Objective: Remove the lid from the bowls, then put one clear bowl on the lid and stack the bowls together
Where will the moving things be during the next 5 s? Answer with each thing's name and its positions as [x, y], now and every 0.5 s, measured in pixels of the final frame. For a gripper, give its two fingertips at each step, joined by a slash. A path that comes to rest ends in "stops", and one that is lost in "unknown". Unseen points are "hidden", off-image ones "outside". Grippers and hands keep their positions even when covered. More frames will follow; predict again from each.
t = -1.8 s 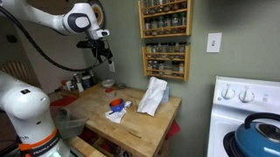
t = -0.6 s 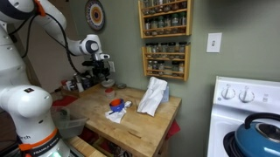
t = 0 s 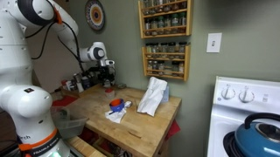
red round lid: [109, 90] [109, 90] [109, 90] [109, 90] [109, 87] [104, 83] [96, 85] [94, 87] [94, 92] [95, 97] [96, 100]
gripper: [112, 86]/[104, 86] [114, 88]/[108, 88] [114, 90]/[110, 90] [113, 90]/[112, 90] [114, 88]/[113, 88] [111, 82]/[110, 82] [100, 85]/[100, 85] [100, 86]/[99, 86] [98, 93]/[98, 93] [98, 98]/[98, 98] [101, 98]/[98, 98]

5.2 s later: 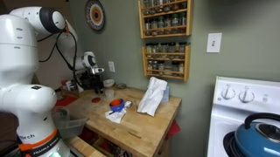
small clear plastic bowl: [110, 93] [110, 93] [110, 93] [110, 93] [109, 91] [110, 86] [104, 83] [97, 87] [94, 94] [95, 96] [96, 96]
gripper: [102, 94]/[98, 94] [106, 85]/[99, 86] [109, 89]/[102, 89] [107, 91]/[105, 91] [107, 90]/[107, 90] [108, 87]/[108, 87] [103, 81]/[103, 81] [92, 85]/[92, 85] [91, 92]/[91, 92] [93, 93]/[92, 93] [95, 93]/[93, 93]

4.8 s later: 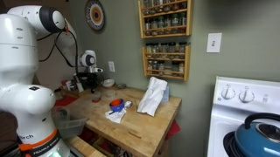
small clear plastic bowl: [111, 94] [111, 94] [111, 94] [111, 94] [111, 94] [111, 93] [106, 89] [101, 87] [94, 88] [95, 90] [95, 93]
gripper: [94, 93]/[93, 93] [98, 90]/[92, 89] [104, 84]/[96, 84] [111, 87]/[103, 87] [110, 91]/[105, 91] [108, 92]/[107, 92] [105, 88]/[105, 88] [96, 81]/[95, 81] [91, 85]/[91, 85] [92, 88]/[91, 88] [93, 89]/[91, 89]

